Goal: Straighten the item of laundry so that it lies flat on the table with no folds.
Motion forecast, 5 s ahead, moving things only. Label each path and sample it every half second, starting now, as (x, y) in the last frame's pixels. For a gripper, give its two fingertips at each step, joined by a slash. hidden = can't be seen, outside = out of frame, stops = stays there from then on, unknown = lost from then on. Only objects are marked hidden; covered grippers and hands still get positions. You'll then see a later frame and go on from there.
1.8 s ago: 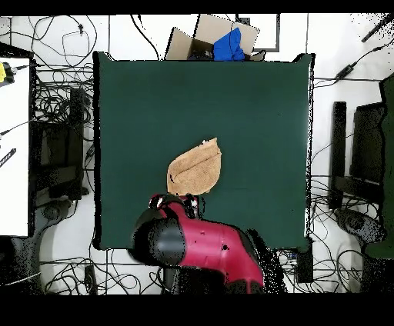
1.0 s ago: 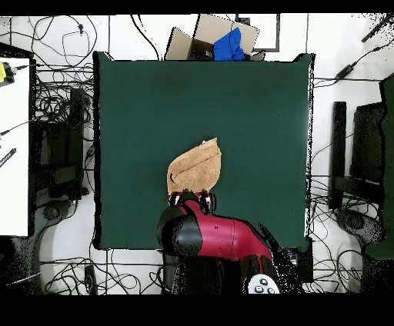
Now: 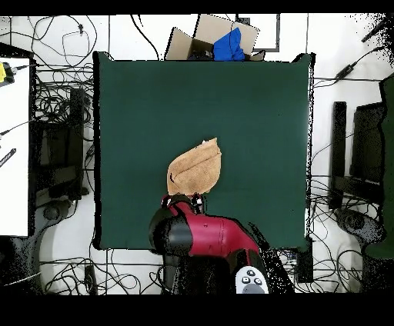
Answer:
gripper: (182, 194)/(195, 193) (183, 194)/(195, 193) (183, 198)/(195, 197) (187, 199)/(200, 199) (191, 199)/(204, 199) (192, 199)/(205, 199) (190, 193)/(202, 192) (188, 181)/(201, 181) (182, 187)/(194, 187) stops

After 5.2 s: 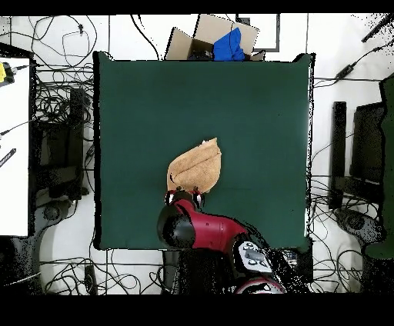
gripper: (181, 188)/(193, 187) (181, 190)/(193, 190) (179, 192)/(191, 192) (180, 202)/(192, 204) (178, 208)/(190, 210) (182, 198)/(194, 199) (189, 176)/(201, 177) (189, 162)/(201, 163) (183, 161)/(195, 161) (181, 170)/(193, 170) (181, 172)/(192, 172)

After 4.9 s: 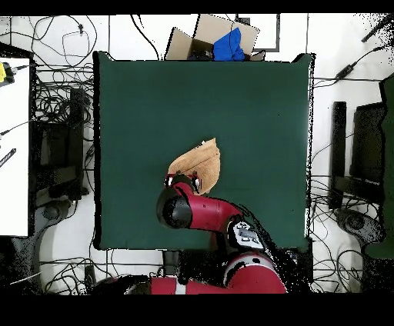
gripper: (181, 172)/(192, 172) (181, 172)/(192, 172) (181, 171)/(192, 171) (181, 171)/(192, 171) (181, 171)/(192, 171) (181, 171)/(192, 171) (187, 171)/(187, 171) (187, 171)/(187, 171) (187, 170)/(187, 170) (189, 168)/(189, 168) (189, 167)/(191, 167)

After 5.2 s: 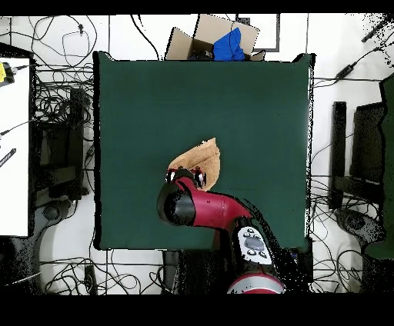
gripper: (184, 167)/(195, 167) (183, 168)/(195, 168) (182, 172)/(194, 172) (181, 174)/(192, 174) (179, 174)/(190, 174) (172, 174)/(183, 174) (167, 174)/(179, 173) (169, 174)/(180, 174) (170, 173)/(181, 173) (170, 174)/(181, 173) (176, 172)/(176, 172)

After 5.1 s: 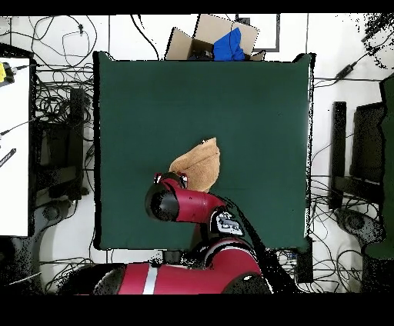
tan towel: (195, 168) (196, 168) (195, 167) (193, 167) (189, 166) (181, 165) (172, 164) (171, 164) (173, 164) (173, 165) (169, 166)
gripper: (176, 172)/(176, 172) (176, 171)/(176, 171) (176, 169)/(176, 169) (175, 171)/(175, 171) (170, 170)/(170, 170) (161, 171)/(161, 171) (146, 174)/(146, 174) (143, 172)/(143, 172) (146, 173)/(146, 173) (147, 175)/(147, 175) (139, 177)/(139, 177)

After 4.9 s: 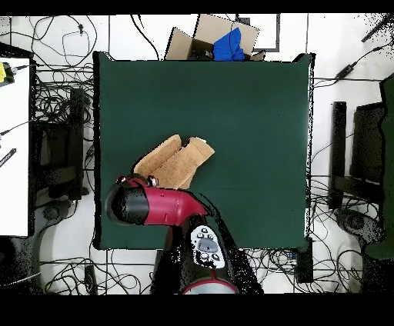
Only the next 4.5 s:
tan towel: (171, 165) (161, 167) (151, 167) (149, 166) (165, 164) (176, 162) stops
gripper: (142, 177)/(142, 177) (131, 179)/(131, 179) (119, 179)/(119, 179) (116, 176)/(116, 176) (139, 170)/(139, 170) (152, 170)/(152, 170) (152, 174)/(152, 174) (152, 174)/(152, 174) (150, 173)/(150, 173) (148, 171)/(148, 171)

